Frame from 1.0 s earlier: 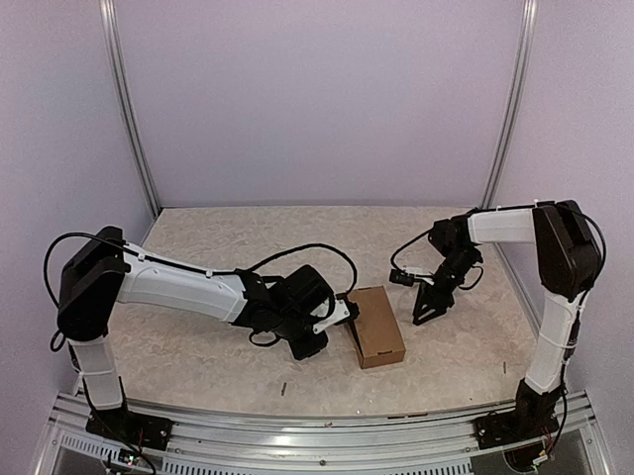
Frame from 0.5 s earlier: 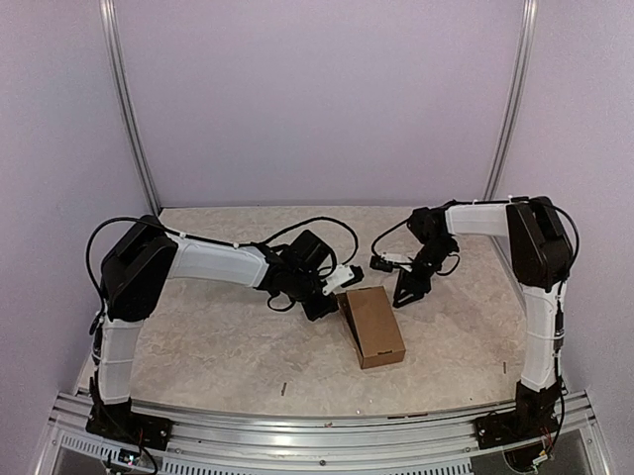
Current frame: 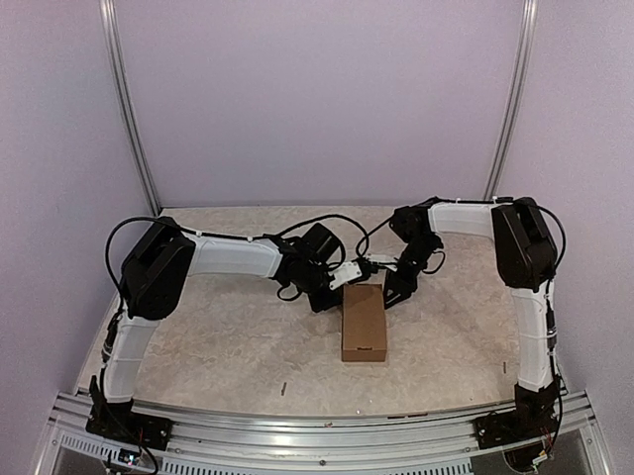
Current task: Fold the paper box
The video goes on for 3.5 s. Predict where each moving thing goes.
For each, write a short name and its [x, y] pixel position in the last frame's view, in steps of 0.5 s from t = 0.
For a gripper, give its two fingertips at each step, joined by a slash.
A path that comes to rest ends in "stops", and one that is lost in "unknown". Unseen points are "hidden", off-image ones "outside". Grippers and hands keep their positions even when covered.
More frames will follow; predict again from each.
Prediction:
brown cardboard box: [364, 323] [362, 328] [359, 330] [359, 335] [360, 336] [343, 338] [350, 339] [351, 339]
robot's left gripper: [339, 301]/[340, 305] [315, 296]/[316, 299] [347, 289]/[349, 292] [315, 268]/[325, 276] [305, 294]/[310, 295] [345, 293]/[346, 293] [321, 282]/[326, 282] [262, 242]/[288, 246]
robot's right gripper: [383, 308]/[384, 301] [393, 312]/[394, 305] [382, 315]/[383, 310] [386, 319]/[387, 314] [397, 317]/[401, 311] [377, 327]/[381, 323] [395, 317]/[398, 312] [429, 236]/[445, 215]

